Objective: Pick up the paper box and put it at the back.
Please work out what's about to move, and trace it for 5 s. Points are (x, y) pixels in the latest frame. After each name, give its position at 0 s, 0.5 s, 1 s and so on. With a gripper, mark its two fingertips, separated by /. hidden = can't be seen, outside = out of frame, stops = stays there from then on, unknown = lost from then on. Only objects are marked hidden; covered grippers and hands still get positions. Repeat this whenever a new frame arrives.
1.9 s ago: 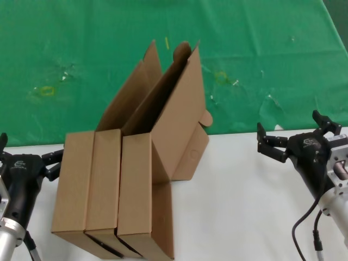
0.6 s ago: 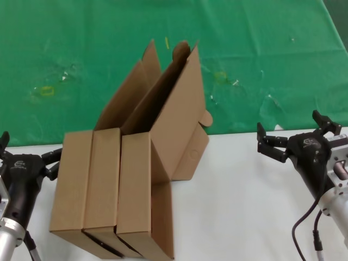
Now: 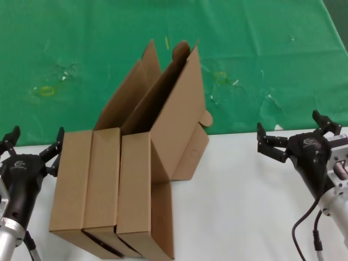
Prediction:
brown cardboard box with open lid: (160, 165) (160, 165) (160, 165) (160, 165) (160, 165) (160, 165) (160, 165) (160, 165) (160, 165) (160, 165) (167, 156)
robot's left gripper: (12, 132)/(58, 131) (25, 129)/(48, 128) (33, 128)/(40, 127) stops
robot's right gripper: (259, 126)/(313, 114) (259, 126)/(313, 114) (258, 126)/(312, 114) (224, 158)/(266, 120) (230, 241)/(237, 172) outside/(188, 204) outside/(163, 214) outside/(158, 212) outside/(159, 216) outside/(152, 232) (149, 258)/(150, 241)

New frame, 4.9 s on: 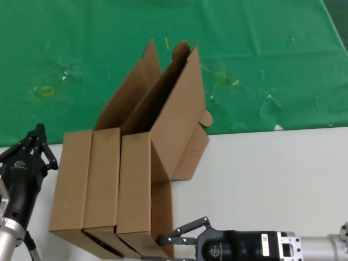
brown cardboard box with open lid: (160, 165) (197, 120) (234, 74) (271, 29) (282, 16) (294, 30) (299, 39) (298, 38) (291, 35) (283, 43) (279, 57)
robot's right gripper: (149, 260)/(150, 240) (151, 251)/(152, 244) (186, 201)/(187, 196) (251, 89)/(253, 85) (281, 71)/(282, 68) (300, 84)/(300, 80) (303, 95)/(303, 92) (301, 89)/(300, 86) (297, 86)/(296, 83) (295, 87)/(294, 84) (296, 91)/(294, 80)

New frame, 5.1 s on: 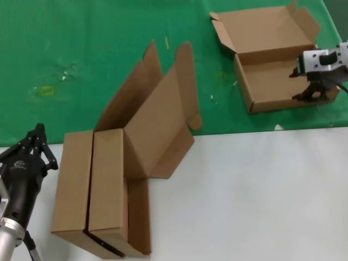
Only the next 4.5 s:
robot's left gripper: (35, 127)/(39, 127) (33, 128)/(40, 127) (27, 128)/(46, 128) (14, 132)/(56, 131) (5, 135)/(62, 134) (2, 137)/(64, 135) stops
robot's right gripper: (296, 91)/(294, 79) (298, 99)/(294, 70) (300, 105)/(294, 63) (260, 114)/(262, 68) (226, 122)/(241, 77) (214, 124)/(243, 86) (226, 124)/(268, 96) (256, 125)/(309, 112) (260, 126)/(314, 114) (260, 126)/(314, 114)

